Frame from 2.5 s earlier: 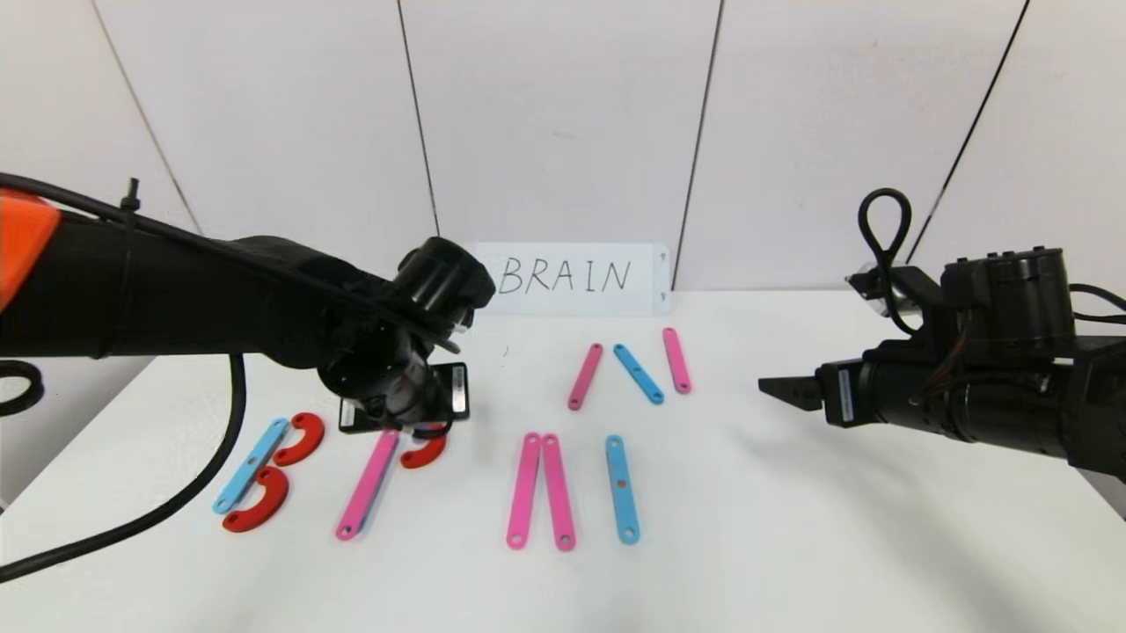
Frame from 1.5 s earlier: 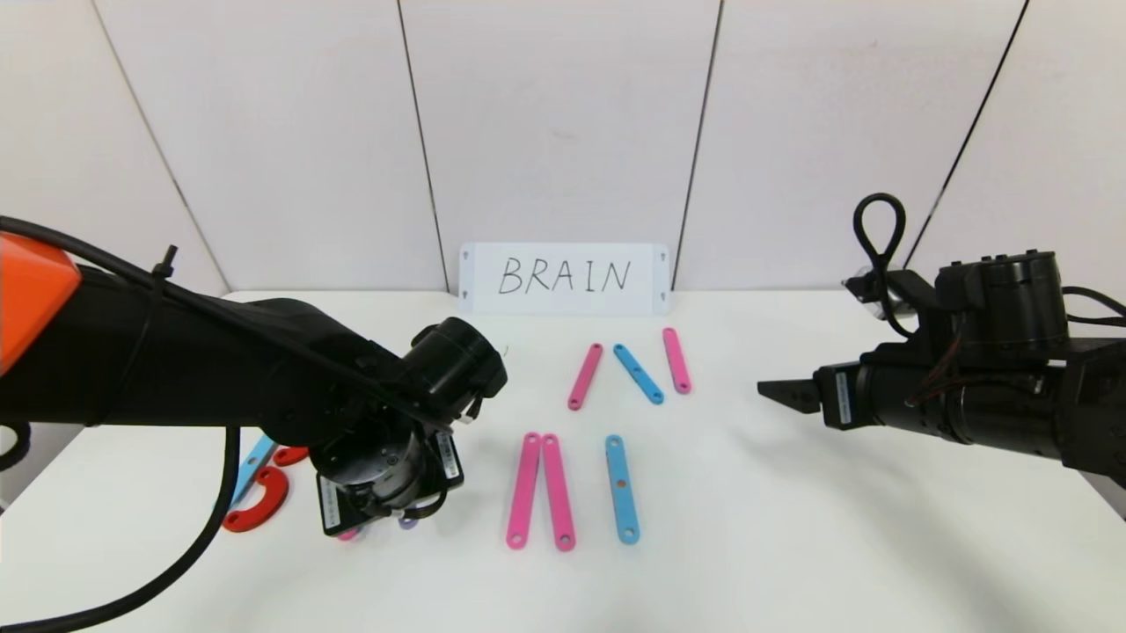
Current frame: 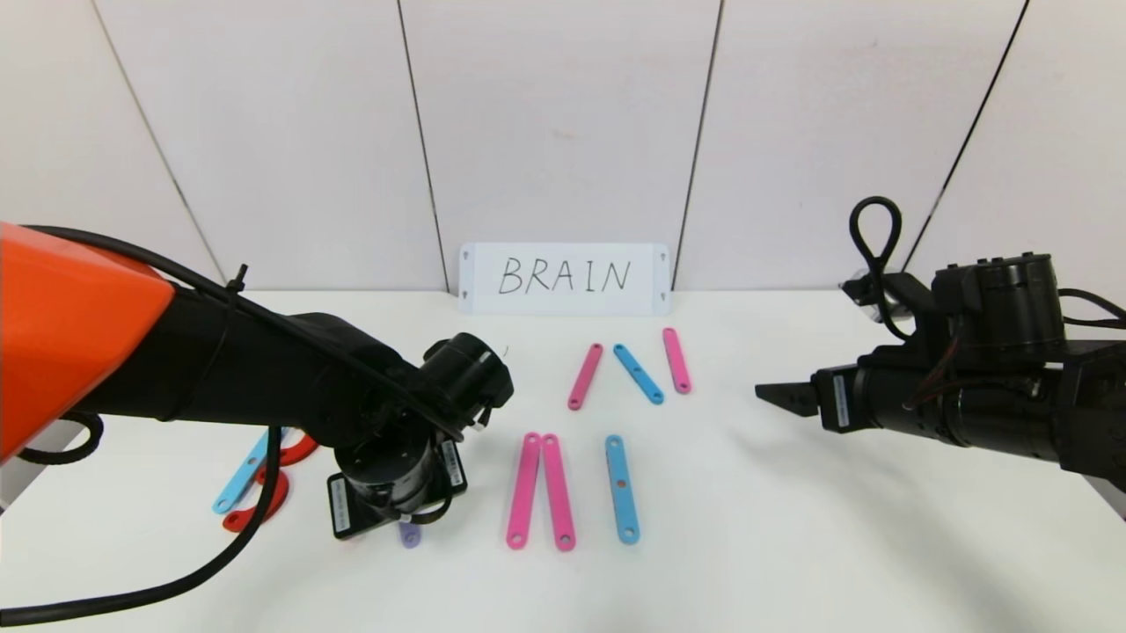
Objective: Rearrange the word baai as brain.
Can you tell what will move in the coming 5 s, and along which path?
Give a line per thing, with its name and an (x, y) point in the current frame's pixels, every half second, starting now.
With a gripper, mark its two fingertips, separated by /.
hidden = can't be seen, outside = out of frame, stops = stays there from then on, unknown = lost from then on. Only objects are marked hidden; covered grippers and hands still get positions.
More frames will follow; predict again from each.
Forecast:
robot's left gripper: (379, 507)/(428, 489) (365, 502)/(458, 469) (360, 446)/(456, 429) (338, 354)/(418, 363) (315, 311)/(383, 322) (305, 298)/(370, 311) (308, 300)/(373, 313) (318, 307)/(382, 321) stops
robot's right gripper: (768, 388)/(839, 377) (767, 389)/(837, 378) (766, 387)/(837, 376) (760, 376)/(831, 364) (735, 332)/(809, 321) (684, 319)/(755, 311) (665, 332)/(730, 329) (662, 351)/(723, 349) (671, 357)/(711, 355) (683, 358)/(692, 358) (692, 353)/(702, 353)

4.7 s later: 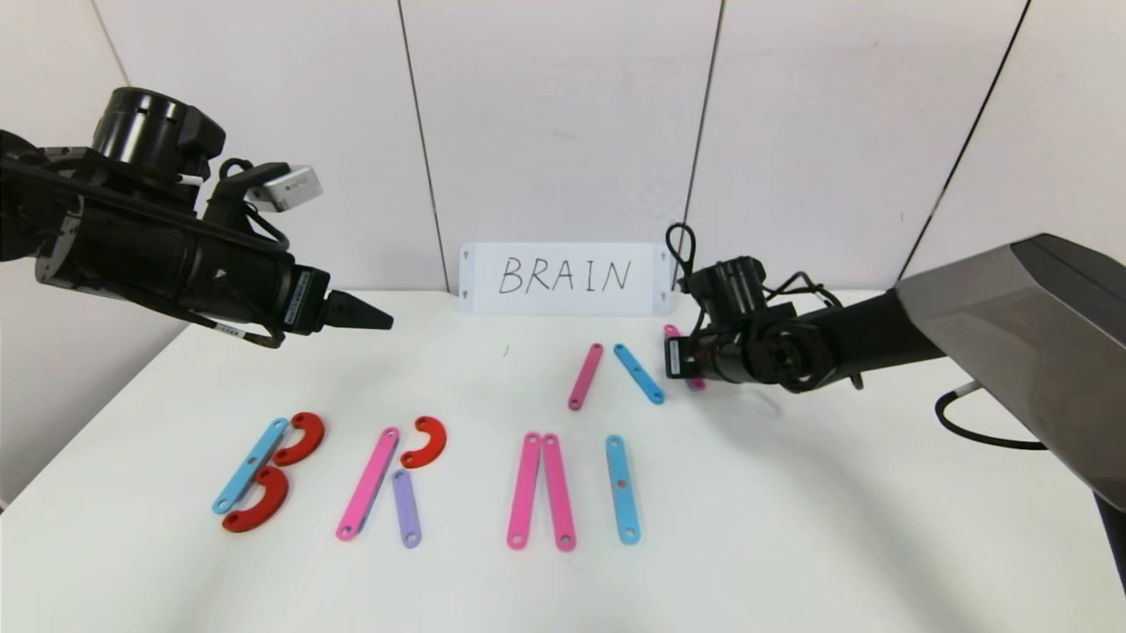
pink strip: (683, 357) (696, 372) (695, 405) (693, 439) (691, 458) (691, 463) stops
robot's right gripper: (684, 356)/(693, 356) (697, 368)/(708, 368) (687, 425)/(699, 425) (691, 446)/(703, 446) (690, 455)/(703, 456) (684, 461)/(704, 462) (658, 461)/(731, 462) (651, 438)/(732, 436) (642, 396)/(713, 385) (626, 383)/(690, 369) (621, 382)/(683, 369)

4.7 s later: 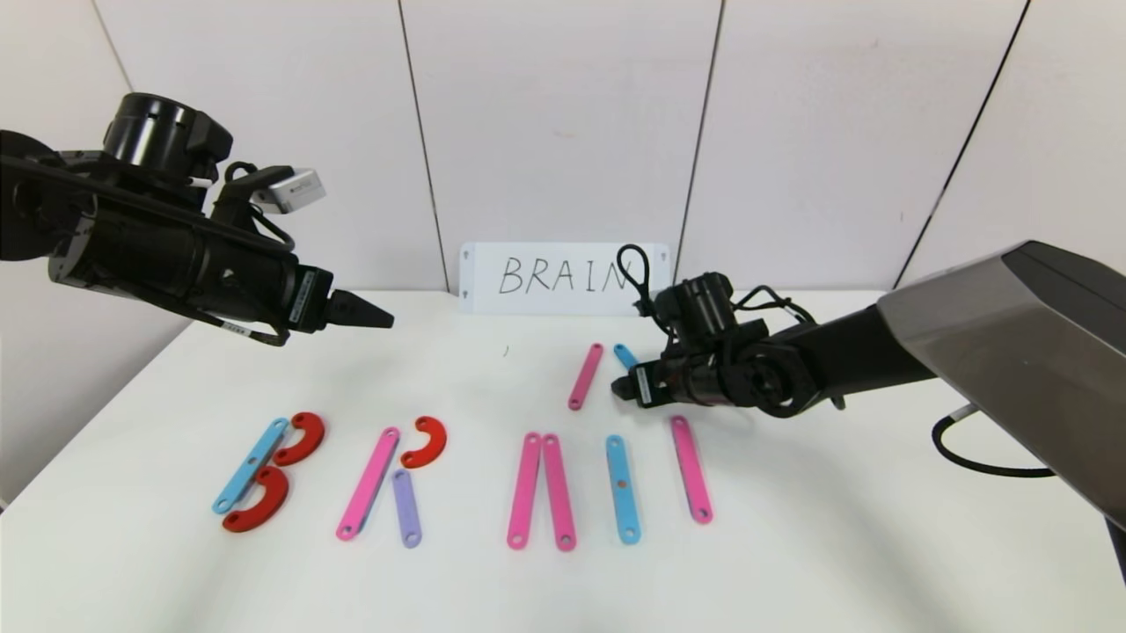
blue strip: (639, 373) (639, 373) (639, 373) (647, 368) (668, 353) (710, 402) (729, 438) (730, 449) stops
robot's right gripper: (623, 383)/(686, 370) (625, 380)/(676, 370) (646, 377)/(656, 375) (649, 372)/(657, 371) (673, 356)/(682, 355) (724, 405)/(733, 402) (740, 443)/(749, 440) (739, 452)/(747, 448) (740, 459)/(748, 455) (726, 459)/(758, 445) (706, 459)/(764, 434)

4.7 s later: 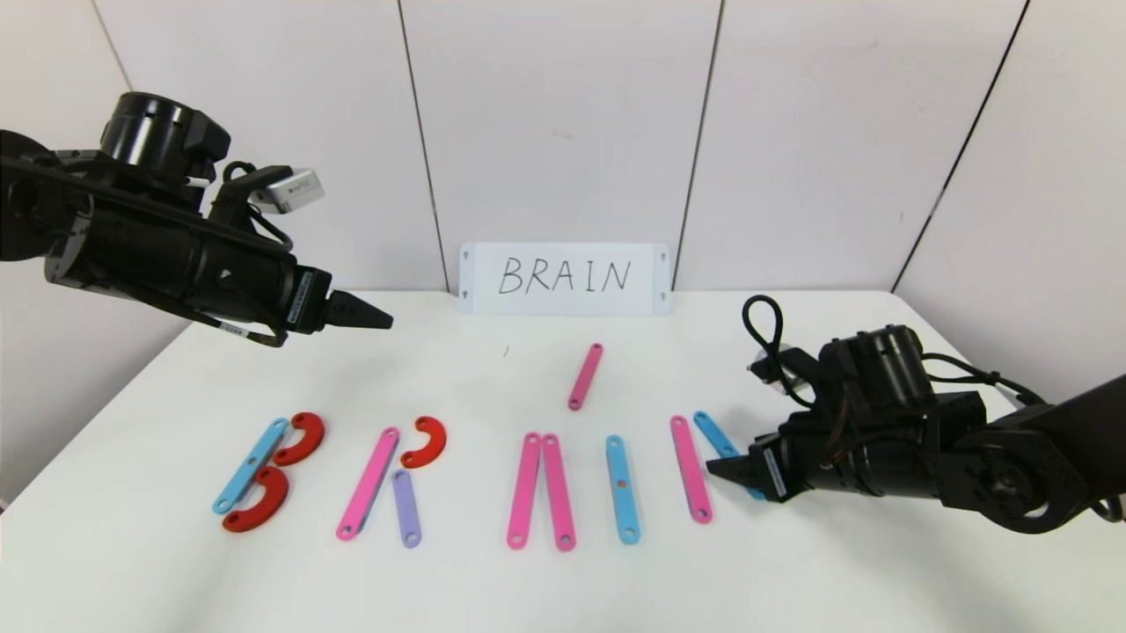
robot's right gripper: (718, 463)/(765, 442) (695, 453)/(753, 427) (665, 432)/(722, 409) (661, 435)/(718, 412) (652, 438)/(709, 414) (639, 413)/(700, 390) (589, 368)/(654, 351) (561, 370)/(623, 354) (562, 378)/(619, 363) (583, 374)/(599, 369) (587, 373)/(595, 371)

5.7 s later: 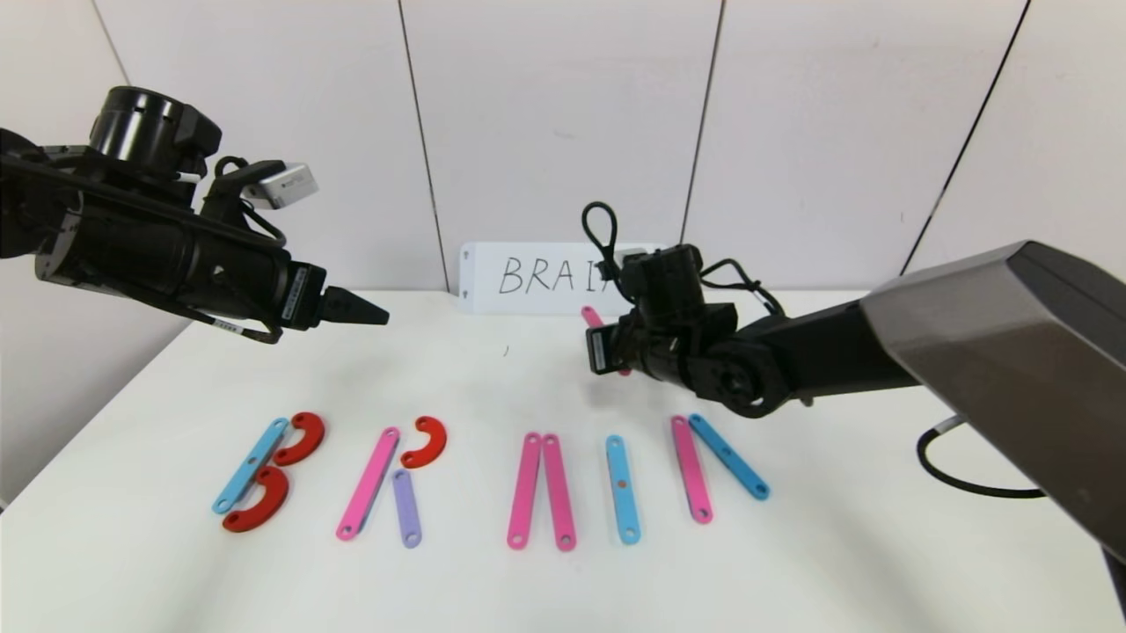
pink strip: (607, 341) (697, 350) (751, 411) (761, 435) (762, 441) (763, 447) stops
robot's left gripper: (313, 303)/(378, 316) (314, 303)/(378, 316) (314, 304)/(378, 317) (314, 304)/(378, 317) (314, 305)/(378, 318) (314, 305)/(379, 318) (314, 305)/(379, 318) (315, 306)/(379, 318) (313, 309)/(377, 322) (264, 337)/(335, 358) (134, 444)/(218, 494)
robot's right gripper: (606, 335)/(615, 334) (697, 343)/(707, 343) (749, 403)/(760, 403) (760, 425)/(771, 426) (761, 436)/(772, 437) (756, 438)/(777, 439) (731, 432)/(804, 436) (723, 417)/(803, 419) (744, 375)/(823, 376) (802, 362)/(890, 365) (909, 401)/(1010, 398)

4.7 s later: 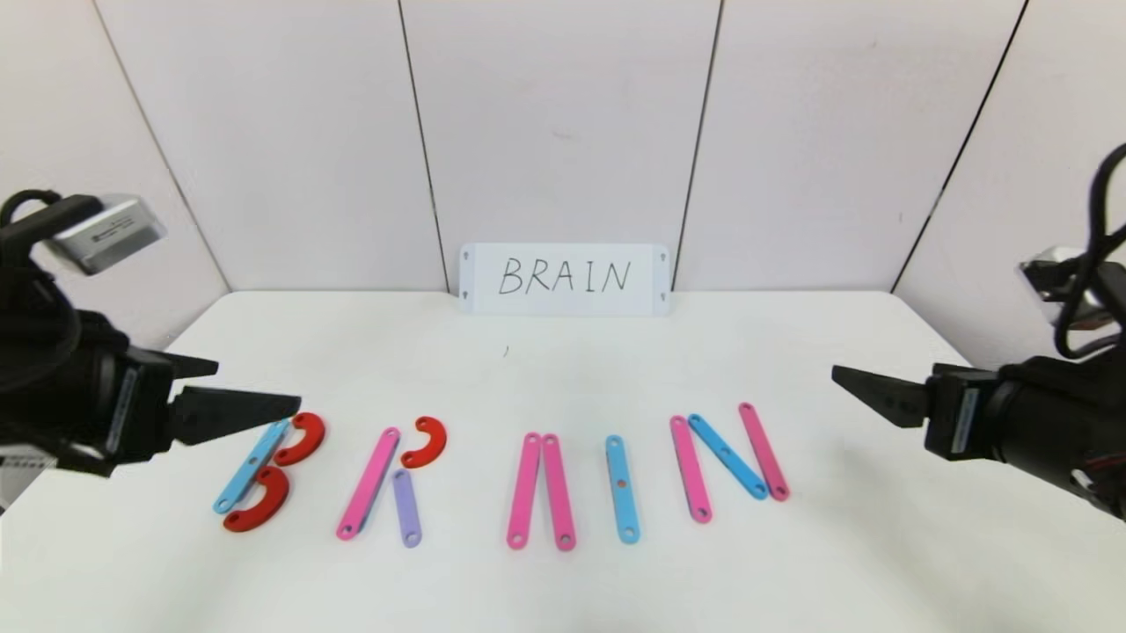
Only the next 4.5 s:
robot's left gripper: (210, 368)/(287, 398) (57, 510)/(152, 576) outside outside outside outside outside stops
robot's right gripper: (848, 370)/(942, 371) (985, 447)/(1090, 438) outside outside outside outside outside stops

